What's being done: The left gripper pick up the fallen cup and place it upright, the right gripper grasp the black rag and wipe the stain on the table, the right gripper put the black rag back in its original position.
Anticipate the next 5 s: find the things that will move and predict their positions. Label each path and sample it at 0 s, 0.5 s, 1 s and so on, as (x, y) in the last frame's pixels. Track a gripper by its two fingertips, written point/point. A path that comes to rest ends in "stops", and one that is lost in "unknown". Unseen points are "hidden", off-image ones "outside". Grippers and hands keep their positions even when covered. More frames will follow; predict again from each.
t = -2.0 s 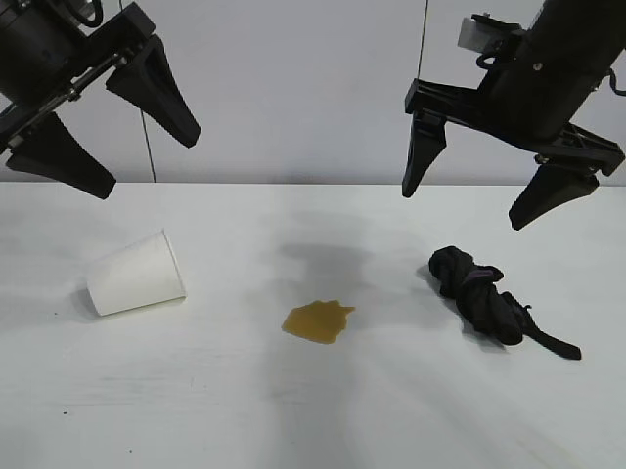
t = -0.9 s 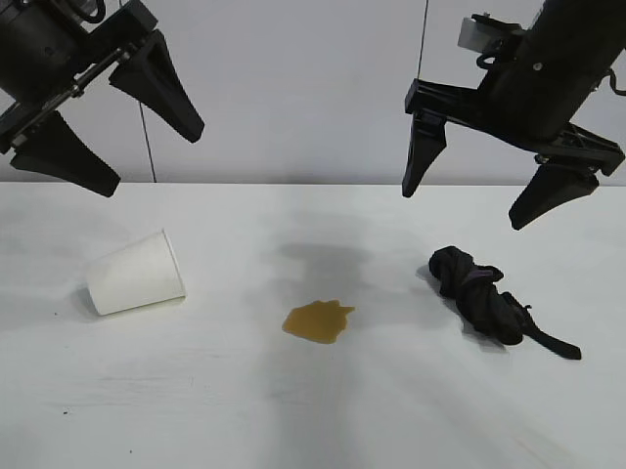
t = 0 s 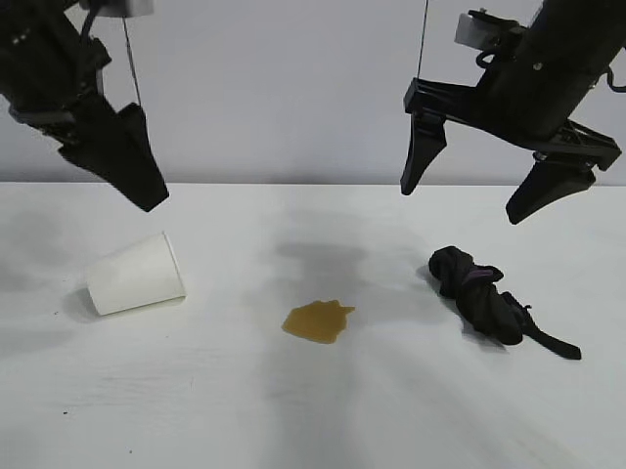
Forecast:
white paper cup: (136, 276) (136, 276) (136, 276) (135, 277) (141, 260) (160, 214) (177, 177) (177, 252) (162, 281) (144, 286) (144, 286)
robot's left gripper: (138, 221)/(158, 255) (148, 242)/(165, 280) (152, 274)/(169, 314) (161, 281)/(177, 313) (169, 274)/(180, 300) (222, 187)/(232, 203) (204, 187)/(209, 208) (200, 261)/(203, 282) (197, 239)/(203, 271) (138, 178)/(172, 167) (107, 174)/(160, 160)
robot's right gripper: (429, 201)/(496, 218) (429, 201)/(496, 218) (430, 201)/(496, 218) (430, 202)/(496, 219) (430, 202)/(496, 219) (430, 202)/(496, 219) (430, 202)/(497, 219) (430, 202)/(497, 219) (430, 202)/(497, 219) (431, 203)/(498, 220) (467, 219)/(533, 221)

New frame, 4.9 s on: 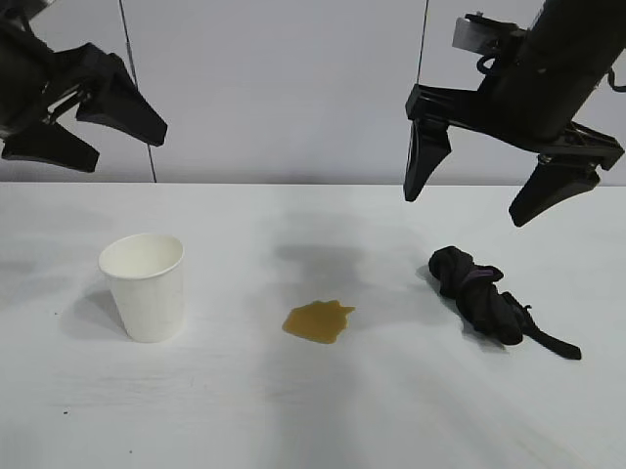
black rag: (488, 300) (487, 300) (472, 288) (455, 280) (435, 284) (414, 287) (378, 301) (328, 324) (395, 291) (313, 338) (392, 321)
robot's left gripper: (109, 173)/(161, 159) (105, 178)/(159, 164) (105, 178)/(159, 164) (105, 178)/(159, 164) (105, 180)/(159, 165) (105, 180)/(158, 166) (105, 181)/(158, 166) (105, 181)/(158, 166) (105, 181)/(158, 166) (105, 181)/(158, 166) (120, 176)/(173, 154)
robot's right gripper: (454, 214)/(521, 221) (461, 286)/(510, 284) (471, 307)/(482, 307) (325, 281)/(337, 281) (319, 331)/(330, 330) (390, 301)/(400, 302) (274, 353)/(286, 351) (375, 305)/(385, 306) (303, 335)/(315, 335) (366, 321)/(377, 321) (405, 255)/(466, 262)

